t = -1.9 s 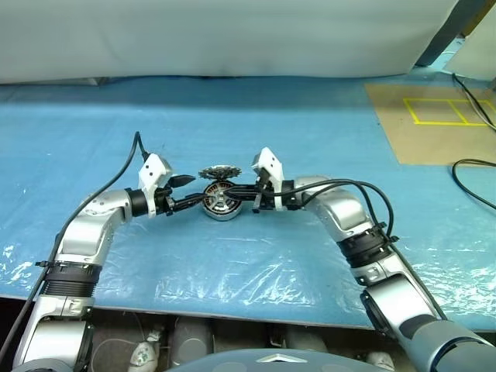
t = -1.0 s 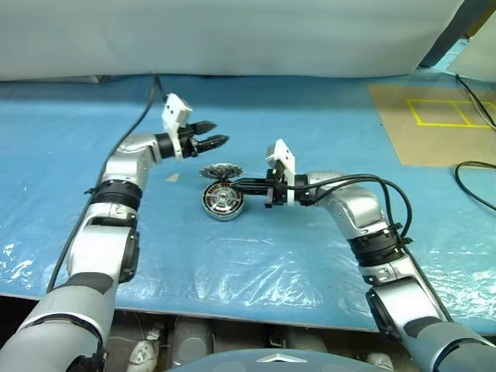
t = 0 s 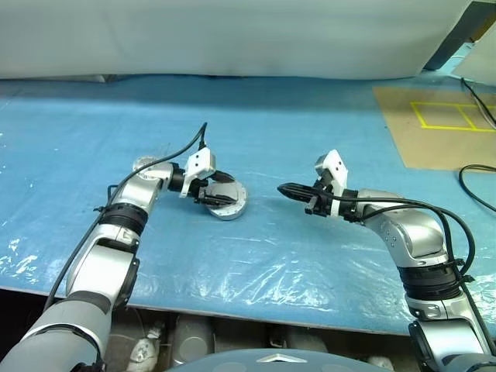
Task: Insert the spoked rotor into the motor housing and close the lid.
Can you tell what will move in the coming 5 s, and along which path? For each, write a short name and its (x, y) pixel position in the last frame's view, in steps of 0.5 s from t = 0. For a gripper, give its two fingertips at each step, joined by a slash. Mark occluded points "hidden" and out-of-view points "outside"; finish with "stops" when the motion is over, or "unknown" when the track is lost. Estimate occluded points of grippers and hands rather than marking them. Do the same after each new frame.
left gripper: (236, 202)/(235, 180) (243, 184)/(237, 162) (226, 187)/(217, 166) (210, 189)/(198, 171) (203, 188)/(188, 172) (208, 189)/(194, 172) (214, 192)/(200, 175) (218, 201)/(205, 184) (222, 188)/(217, 181) (231, 193)/(229, 191) (230, 192)/(227, 190)
right gripper: (277, 189)/(279, 187) (260, 179)/(263, 176) (242, 190)/(247, 177) (223, 202)/(231, 179) (213, 208)/(221, 180) (213, 207)/(219, 182) (209, 207)/(216, 183) (212, 207)/(219, 183) (215, 207)/(222, 183) (215, 207)/(223, 183) (222, 200)/(232, 176)

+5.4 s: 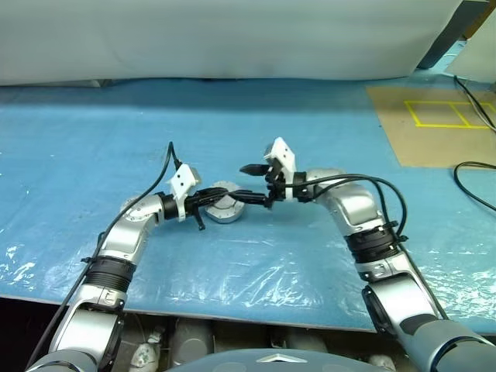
round silver motor housing with hinged lid: (225, 202) (222, 202) (223, 202) (222, 199) (219, 198) (216, 198) (221, 174) (218, 159) (218, 158) (219, 159) (218, 153)
left gripper: (229, 191)/(226, 189) (222, 193)/(219, 190) (218, 192)/(215, 190) (216, 191)/(214, 188) (215, 188)/(212, 185) (218, 185)/(216, 183) (191, 172)/(190, 174) (193, 170)/(197, 181) (209, 165)/(212, 177) (227, 158)/(225, 170) (232, 148)/(229, 160)
right gripper: (228, 194)/(239, 170) (237, 194)/(242, 192) (232, 205)/(237, 208) (225, 198)/(231, 203) (229, 198)/(233, 204) (227, 198)/(232, 203) (235, 175)/(240, 181) (234, 160)/(239, 168) (234, 159)/(240, 167) (235, 160)/(241, 168) (236, 156)/(242, 164)

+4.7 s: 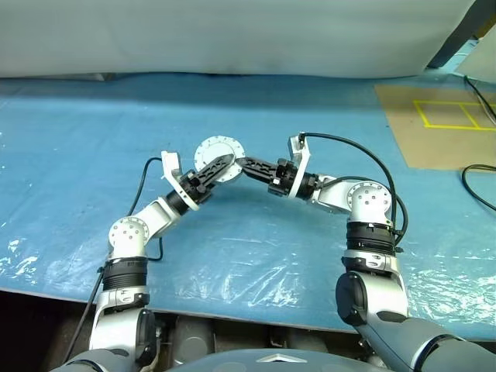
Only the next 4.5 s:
round silver motor housing with hinged lid: (219, 160) (211, 150) (195, 142) (140, 156) (135, 161) (111, 169) stops
left gripper: (234, 155)/(231, 167) (225, 145)/(223, 156) (208, 135)/(207, 147) (152, 149)/(152, 161) (147, 153)/(146, 164) (106, 175)/(106, 184) (140, 183)/(134, 184) (213, 181)/(197, 171) (234, 193)/(218, 178) (231, 190)/(215, 175)
right gripper: (236, 160)/(241, 168) (237, 154)/(241, 162) (237, 150)/(239, 158) (247, 159)/(252, 168) (243, 168)/(250, 175) (238, 173)/(248, 176) (250, 176)/(261, 172) (269, 179)/(281, 171) (273, 186)/(288, 176) (273, 184)/(288, 175)

